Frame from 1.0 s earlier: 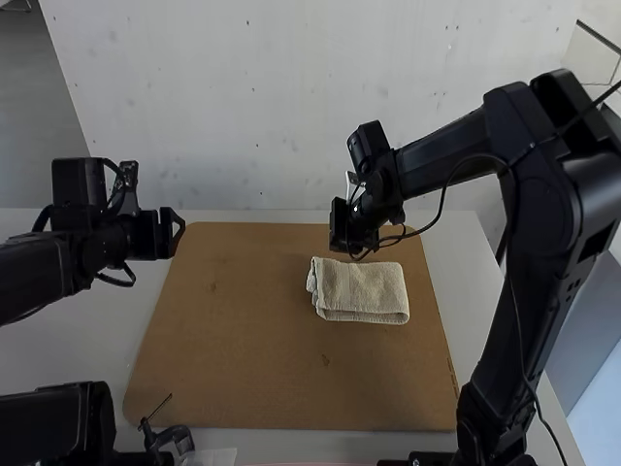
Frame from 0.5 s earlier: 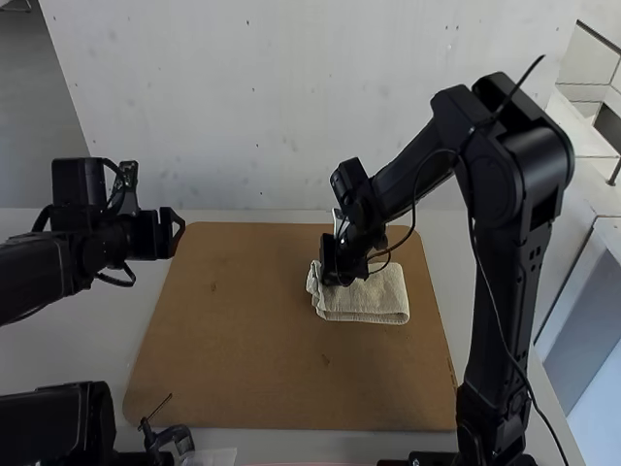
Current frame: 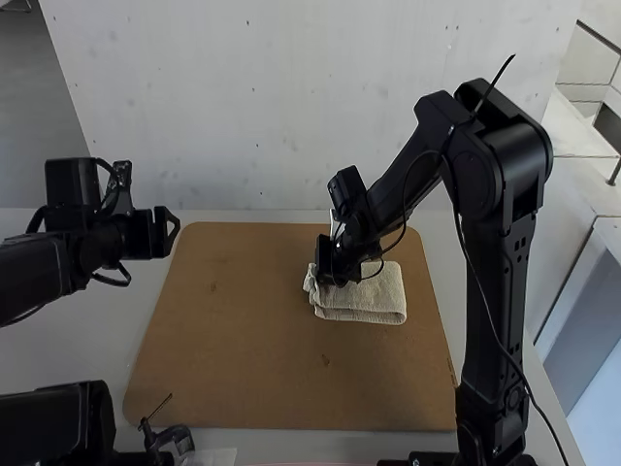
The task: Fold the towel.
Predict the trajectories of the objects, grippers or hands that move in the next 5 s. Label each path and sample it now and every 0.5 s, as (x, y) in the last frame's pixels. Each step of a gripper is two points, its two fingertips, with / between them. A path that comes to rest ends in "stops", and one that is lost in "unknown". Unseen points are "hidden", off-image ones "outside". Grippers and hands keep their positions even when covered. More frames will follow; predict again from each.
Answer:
left gripper: (180, 223)/(176, 220) (176, 214)/(169, 210) (172, 204)/(163, 200) (167, 212)/(147, 211) (174, 206)/(129, 197) (173, 210)/(124, 195) (170, 215)/(120, 203) stops
right gripper: (321, 277)/(327, 275) (358, 177)/(365, 173) (395, 78)/(404, 71) (452, 135)/(470, 142) (440, 207)/(495, 215) (442, 204)/(500, 214) (440, 214)/(499, 227) (438, 220)/(497, 232) stops

